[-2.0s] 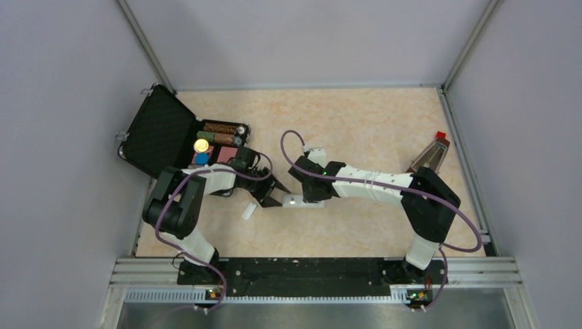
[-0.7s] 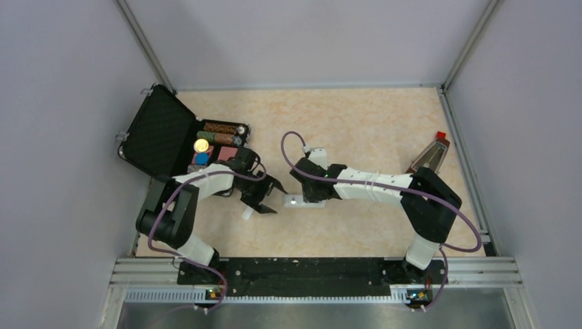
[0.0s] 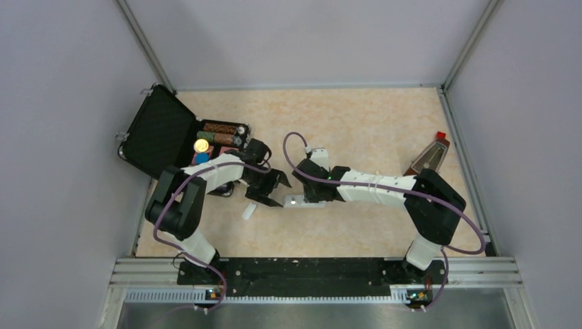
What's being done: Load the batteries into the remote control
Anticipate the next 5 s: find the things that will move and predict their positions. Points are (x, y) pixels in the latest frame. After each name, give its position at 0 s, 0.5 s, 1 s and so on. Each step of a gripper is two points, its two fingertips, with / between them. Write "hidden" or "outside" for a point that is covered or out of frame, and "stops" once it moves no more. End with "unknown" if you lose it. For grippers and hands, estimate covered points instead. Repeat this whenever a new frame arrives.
robot's right gripper: (310, 194)/(321, 193) (309, 193)/(320, 192) (310, 194)/(318, 193) (312, 196)/(320, 195) (315, 198)/(320, 197) (316, 200)/(319, 200) (318, 201)/(319, 201) (316, 199)/(322, 198) (316, 191)/(327, 191) (329, 181)/(341, 182) (330, 182)/(335, 183)

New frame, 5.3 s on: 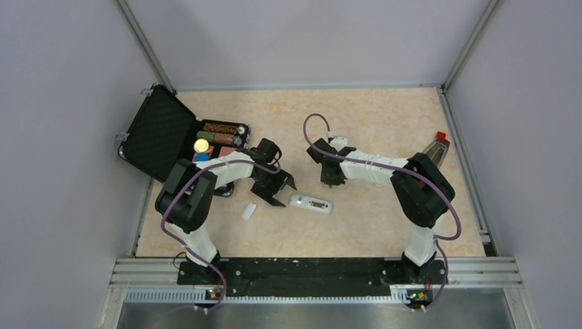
robot's left gripper: (284, 205)/(294, 190) (290, 203)/(301, 188) (302, 194)/(312, 184) (300, 192)/(311, 182) (288, 203)/(297, 197) (295, 207)/(301, 203) (291, 207)/(297, 203) stops
robot's right gripper: (331, 181)/(332, 181) (331, 177)/(332, 177) (331, 185)/(332, 185) (321, 193)/(322, 193) (327, 207)/(328, 207) (320, 201)/(321, 201) (322, 198)/(323, 198) (313, 197)/(314, 197) (312, 200)/(313, 201) (311, 201)/(312, 201) (306, 198)/(312, 199)

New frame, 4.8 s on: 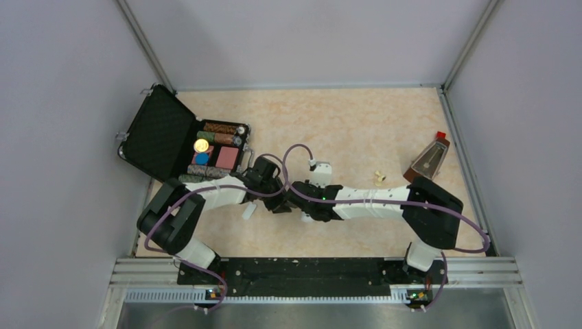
robot's left gripper: (291, 210)/(295, 207) (286, 216)/(289, 214) (298, 233)/(299, 232) (305, 232)/(306, 231) (309, 227)/(310, 225) (309, 226)/(310, 224) (310, 226)/(310, 224) (310, 224)/(311, 223) (310, 223)/(311, 222) (309, 222)/(309, 222) (291, 210)/(292, 208)
robot's right gripper: (308, 201)/(313, 202) (313, 189)/(315, 190) (310, 191)/(312, 191) (310, 195)/(311, 194) (310, 197)/(311, 196) (311, 198)/(311, 198) (311, 199)/(311, 199) (309, 203)/(309, 203) (310, 206)/(310, 206) (308, 206)/(308, 206) (305, 199)/(308, 198)

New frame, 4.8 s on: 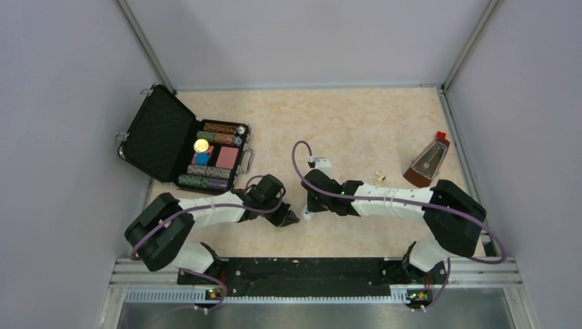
white battery cover: hidden (249, 211) (249, 211) hidden hidden hidden hidden (254, 216) (264, 212) (278, 202) (280, 197)
robot's left gripper: (298, 220)/(298, 219) (247, 192)/(251, 189) (196, 184)/(203, 178) (177, 186)/(184, 180) (170, 189)/(178, 184) (169, 190)/(177, 184) (170, 190)/(178, 184) (170, 190)/(178, 184) (172, 191)/(179, 185) (175, 191)/(183, 185) (181, 191)/(188, 185)
robot's right gripper: (309, 204)/(309, 204) (292, 193)/(303, 193) (248, 201)/(262, 205) (243, 207)/(257, 212) (247, 202)/(254, 203) (249, 202)/(258, 201) (247, 208)/(261, 207) (256, 209)/(265, 210) (259, 207)/(265, 207) (283, 186)/(296, 182) (273, 191)/(290, 184)

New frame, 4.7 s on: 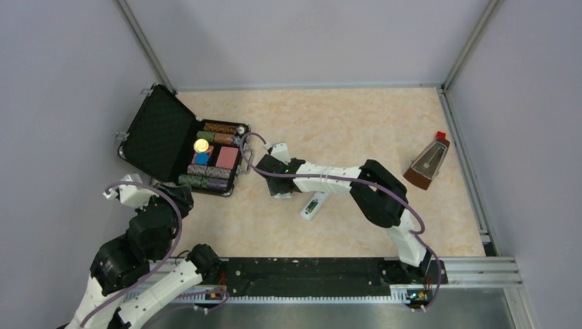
white battery cover: (283, 195) (277, 198) (280, 199) (282, 196) hidden hidden (300, 187) (301, 184) stops
robot's left gripper: (179, 191)/(187, 185) (182, 191)/(189, 185) (182, 190)/(188, 185) (182, 191)/(189, 185) (184, 190)/(191, 185) (216, 189)/(228, 183) (275, 189)/(288, 187) (291, 183)/(301, 183) (288, 181)/(298, 180) (291, 184)/(297, 183) (293, 183)/(295, 183)
robot's right gripper: (278, 188)/(294, 183) (272, 199)/(288, 185) (283, 204)/(290, 188) (283, 201)/(286, 192) (286, 198)/(290, 193) (293, 187)/(300, 188) (296, 182)/(299, 186) (296, 181)/(299, 186) (293, 179)/(296, 184) stops

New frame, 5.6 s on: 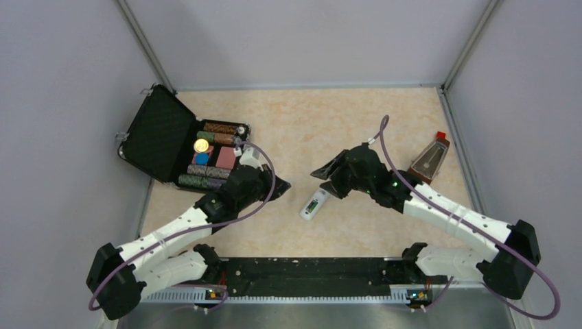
white battery cover: (288, 184) (283, 184) (281, 185) (281, 185) (297, 193) (310, 199) (311, 196) (310, 199) (310, 202) stops
robot's left gripper: (287, 185)/(289, 185) (282, 185)/(283, 185) (280, 186)/(281, 186) (279, 188)/(281, 187) (296, 194)/(298, 194) (314, 197)/(315, 197) (312, 197)/(313, 196) (311, 201)/(312, 200) (312, 201)/(313, 200) (312, 201)/(314, 200) (309, 206)/(313, 202)
robot's right gripper: (313, 174)/(320, 183) (327, 208)/(334, 209) (319, 215)/(323, 215) (305, 211)/(310, 212) (326, 196)/(333, 198) (343, 208)/(353, 210) stops

